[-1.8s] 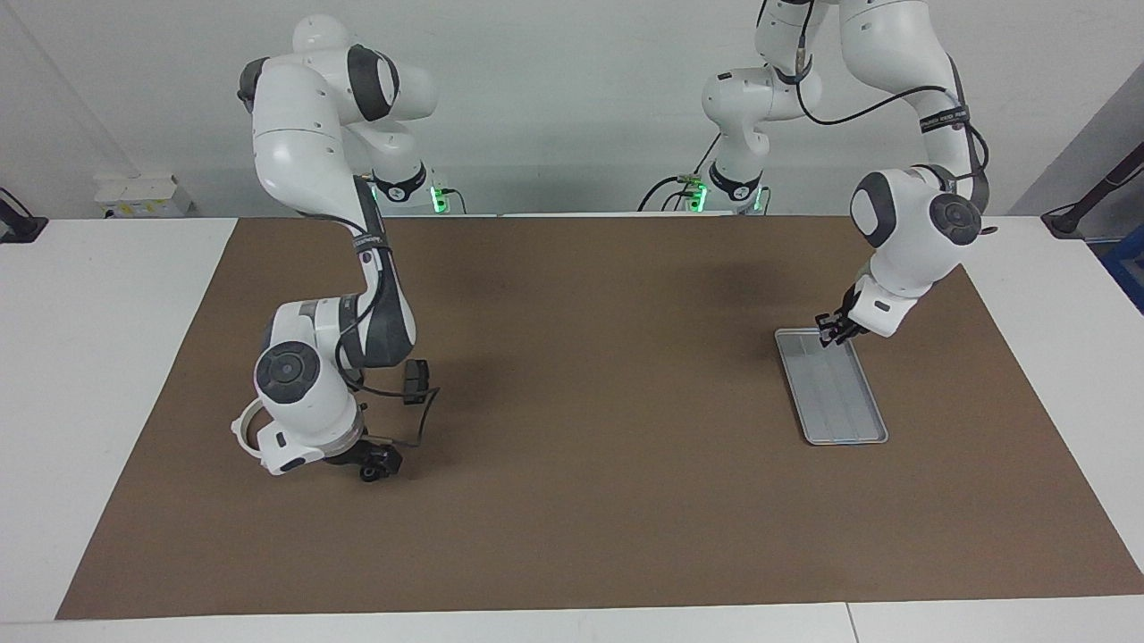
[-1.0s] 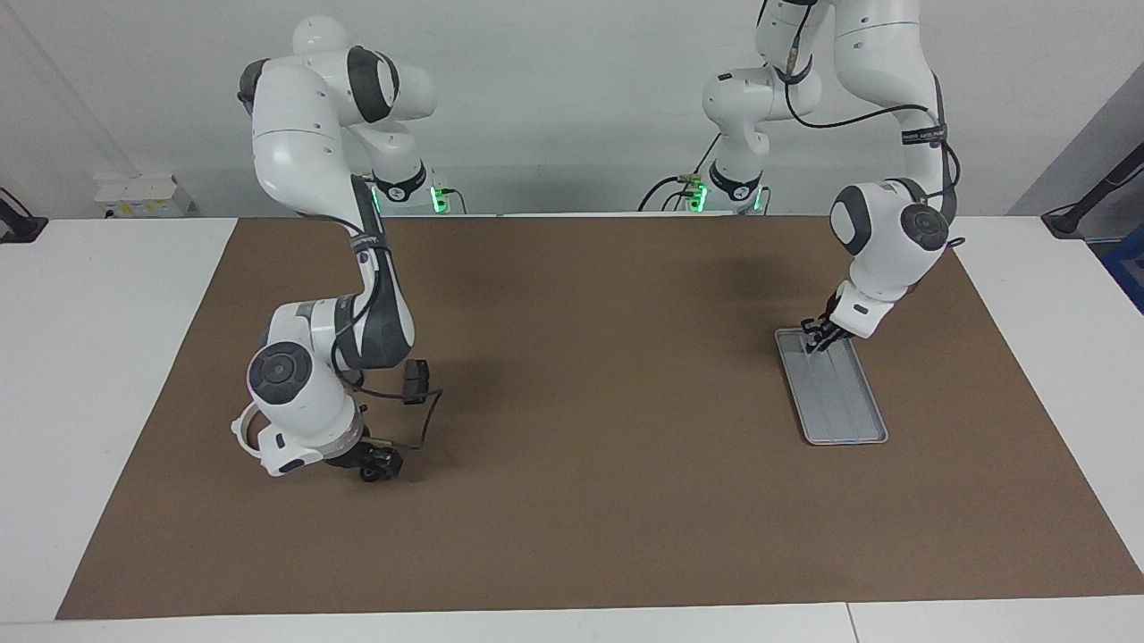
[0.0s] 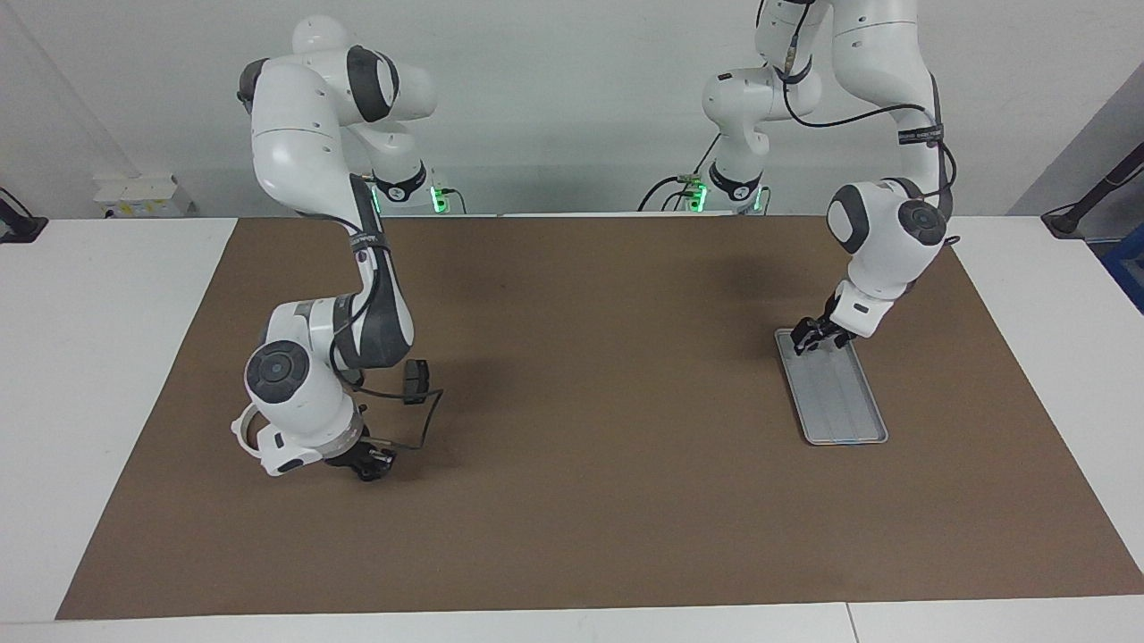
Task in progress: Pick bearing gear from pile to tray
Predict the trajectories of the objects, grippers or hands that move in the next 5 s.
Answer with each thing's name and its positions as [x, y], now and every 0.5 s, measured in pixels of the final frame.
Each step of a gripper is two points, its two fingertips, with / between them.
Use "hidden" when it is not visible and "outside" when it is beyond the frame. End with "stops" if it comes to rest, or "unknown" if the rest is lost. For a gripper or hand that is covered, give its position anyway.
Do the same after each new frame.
larger black bearing gear: [370, 473] [354, 440] [407, 327] [528, 286] [589, 331] [599, 367] stops
robot's left gripper: [801, 354]/[837, 347] [807, 342]/[851, 334] [756, 341]/[799, 328] [741, 342]/[784, 327] [725, 343]/[768, 327] [679, 345]/[721, 327] [727, 357]/[765, 337] [722, 358]/[761, 339] [675, 367]/[714, 347] [595, 377]/[628, 358] [595, 375]/[614, 364]
robot's right gripper: [359, 469]/[377, 474] [343, 438]/[362, 443] [385, 315]/[408, 320] [523, 273]/[541, 283] [580, 325]/[595, 334] [591, 362]/[605, 371] [593, 367]/[607, 376] [576, 359]/[607, 382] [507, 334]/[549, 364] [373, 311]/[434, 320] [261, 299]/[332, 292]

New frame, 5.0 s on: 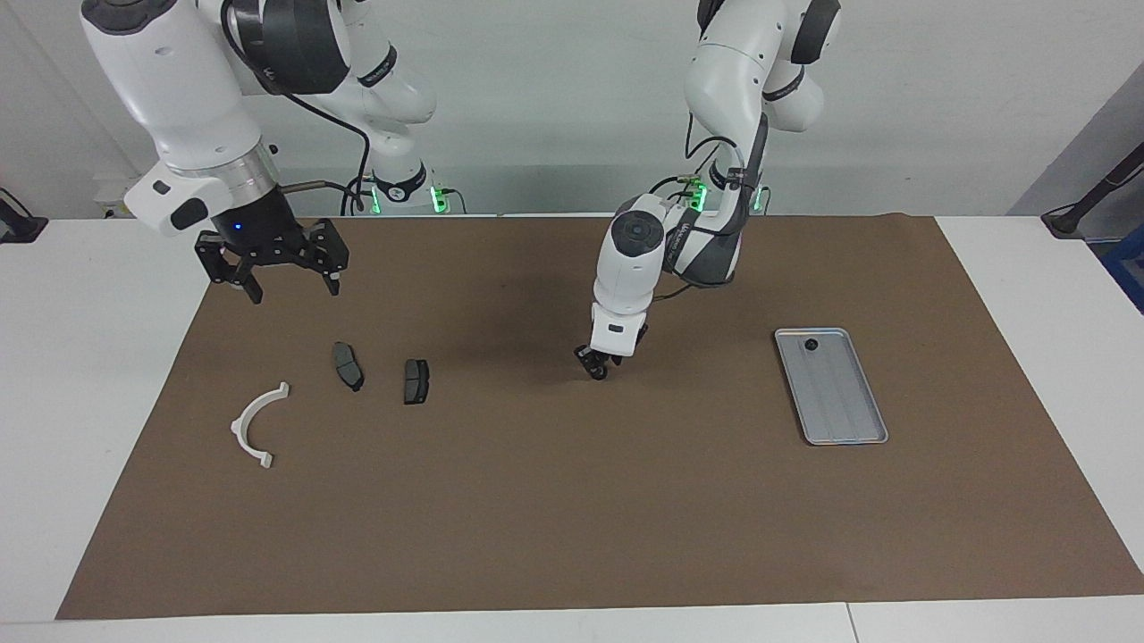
larger black bearing gear: [599, 372] [599, 372] [599, 372] [599, 372] [595, 373] [594, 375] [636, 378] [780, 384] [836, 386] stops
robot's left gripper: [594, 375]/[614, 364] [590, 378]/[609, 367] [588, 376]/[613, 362] [591, 379]/[611, 367] [590, 382]/[610, 370] [591, 382]/[606, 373] [625, 383]/[639, 374] [790, 389]/[805, 382] [836, 392]/[851, 387] [825, 394]/[840, 390] [826, 387]/[866, 375]
robot's right gripper: [261, 298]/[332, 291] [261, 290]/[332, 283] [251, 282]/[324, 274] [223, 266]/[296, 260] [227, 224]/[297, 219] stops

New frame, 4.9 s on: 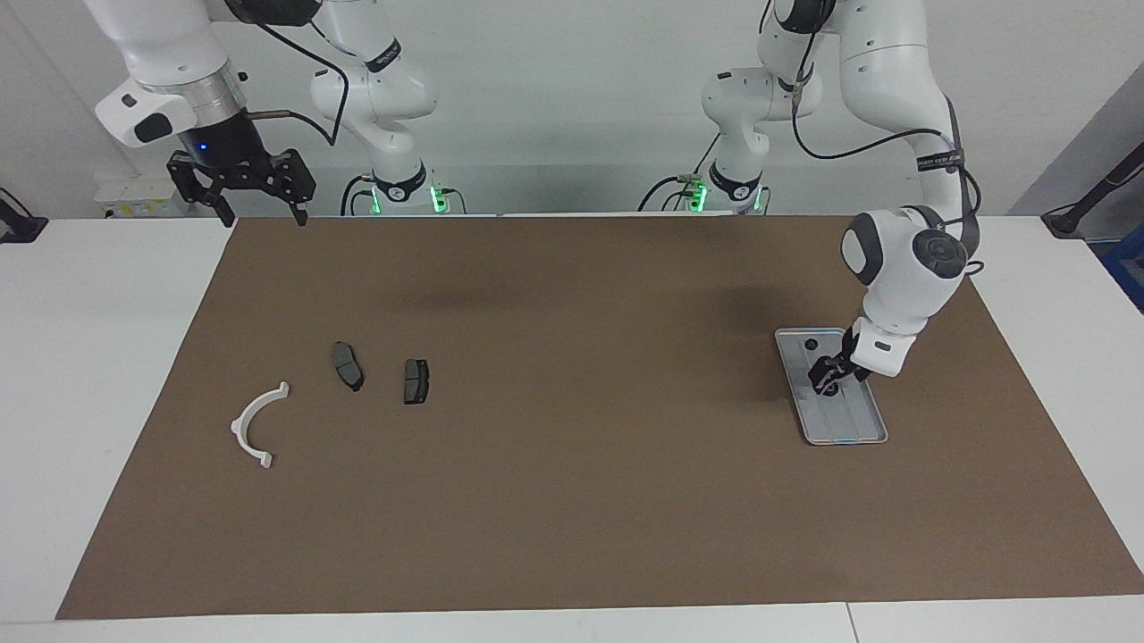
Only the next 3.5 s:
robot's left gripper: [821, 391]/[859, 379] [878, 331]/[922, 314] [907, 257]/[954, 240] [895, 238]/[944, 223] [892, 240]/[944, 228] [894, 236]/[947, 225] [896, 234]/[950, 223] [885, 243]/[939, 233]

